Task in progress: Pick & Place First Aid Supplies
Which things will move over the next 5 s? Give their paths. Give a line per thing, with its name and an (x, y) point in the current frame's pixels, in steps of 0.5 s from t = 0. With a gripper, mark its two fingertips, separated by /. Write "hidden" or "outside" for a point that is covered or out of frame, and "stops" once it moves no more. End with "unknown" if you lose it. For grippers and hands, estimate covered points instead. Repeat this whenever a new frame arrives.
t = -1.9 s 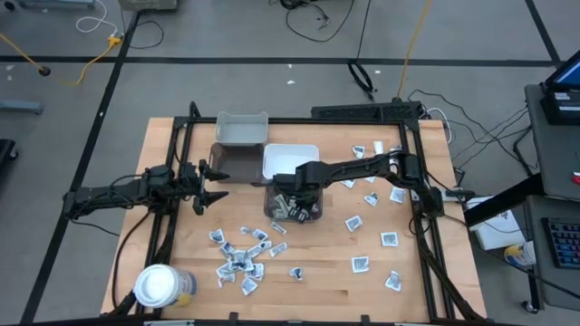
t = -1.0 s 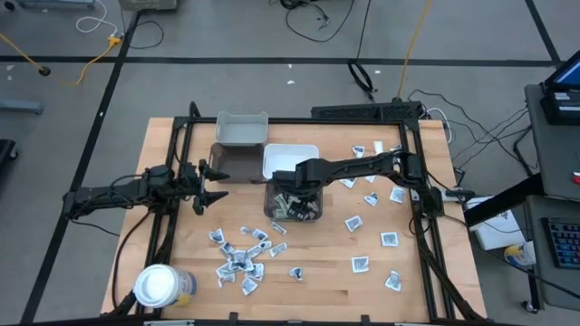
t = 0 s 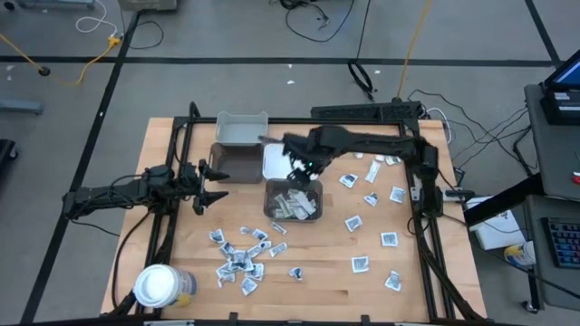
long white bandage packet: (379, 150) (379, 150) (379, 150) (379, 150) (379, 150) (378, 151) (378, 145) (364, 152) (351, 158) (336, 178) (318, 193)
robot's right gripper: (302, 178)/(312, 168) (339, 147)/(352, 141) (368, 132)/(382, 129) (376, 137)/(389, 137) (373, 150)/(386, 149) (374, 150)/(378, 150) (377, 144)/(377, 144) (379, 138)/(379, 138) (352, 149)/(352, 149) (337, 180)/(337, 180) (330, 194)/(330, 194)

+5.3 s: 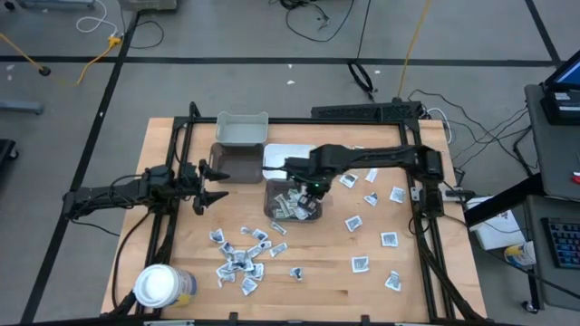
long white bandage packet: (304, 192) (292, 192) (291, 197) (293, 196) stops
robot's right gripper: (316, 192)/(316, 192) (302, 191)/(302, 191) (301, 200)/(301, 199) (299, 205)/(304, 194) (295, 190)/(306, 181) (304, 174)/(318, 168) (341, 160)/(355, 160) (370, 158)/(384, 163) (365, 163)/(378, 168) (366, 167)/(375, 171) (372, 168)/(372, 168)

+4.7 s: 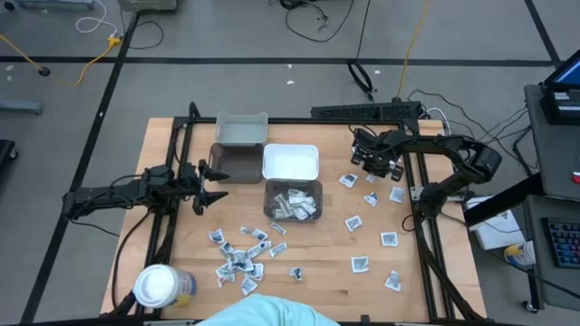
long white bandage packet: (372, 171) (374, 168) (376, 150) (358, 141) (332, 150) (308, 172) (302, 187) (294, 196) (288, 203) (290, 203) (294, 203)
robot's right gripper: (370, 169)/(373, 170) (372, 164)/(373, 165) (376, 147)/(376, 147) (363, 137)/(363, 137) (327, 147)/(327, 147) (317, 176)/(317, 176) (311, 187)/(311, 187) (300, 197)/(300, 197) (295, 204)/(296, 202) (298, 205)/(301, 192) (316, 196)/(318, 182)

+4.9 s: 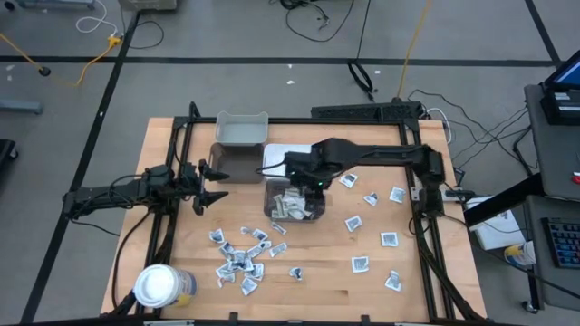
square wipe packet: (360, 264) (360, 264) (360, 264) (360, 264) (360, 264) (359, 264) (356, 260) (363, 252) (367, 237) (348, 207) (317, 172)
robot's right gripper: (311, 198)/(313, 184) (327, 215)/(330, 201) (361, 247)/(363, 231) (364, 259)/(365, 244) (359, 264)/(360, 250) (357, 261)/(358, 250) (353, 258)/(353, 258) (362, 249)/(362, 249) (374, 234)/(374, 234) (352, 203)/(352, 203) (320, 173)/(320, 173)

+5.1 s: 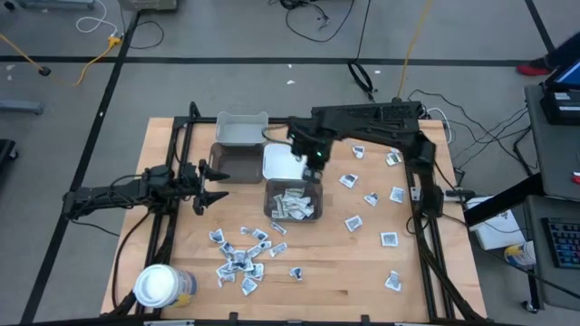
square wipe packet: (310, 167) (295, 164) (295, 173) stops
robot's right gripper: (314, 168)/(314, 168) (301, 163)/(301, 163) (295, 167)/(295, 167) (296, 170)/(298, 162) (302, 165)/(307, 153) (311, 181)/(318, 169) (347, 230)/(352, 216) (382, 266)/(386, 250) (399, 280)/(402, 264) (392, 284)/(396, 270) (393, 285)/(397, 275)

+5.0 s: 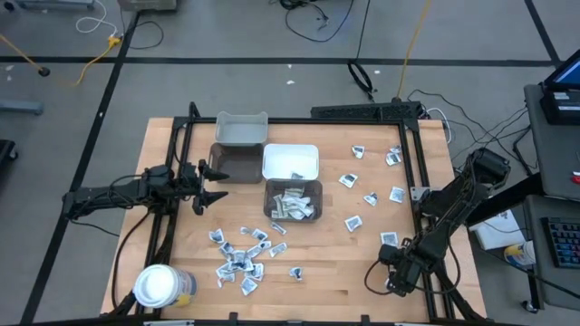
square wipe packet: (393, 281) hidden hidden hidden (365, 216) (356, 186) (353, 167) (324, 162) (305, 162) (298, 165) (291, 168)
robot's right gripper: (393, 285)/(397, 275) (394, 281)/(394, 280) (400, 266)/(400, 265) (408, 244)/(408, 244) (375, 216)/(375, 216) (357, 177)/(357, 177) (359, 157)/(359, 157) (330, 154)/(330, 154) (311, 155)/(311, 155) (297, 159)/(298, 159) (292, 164)/(296, 154)

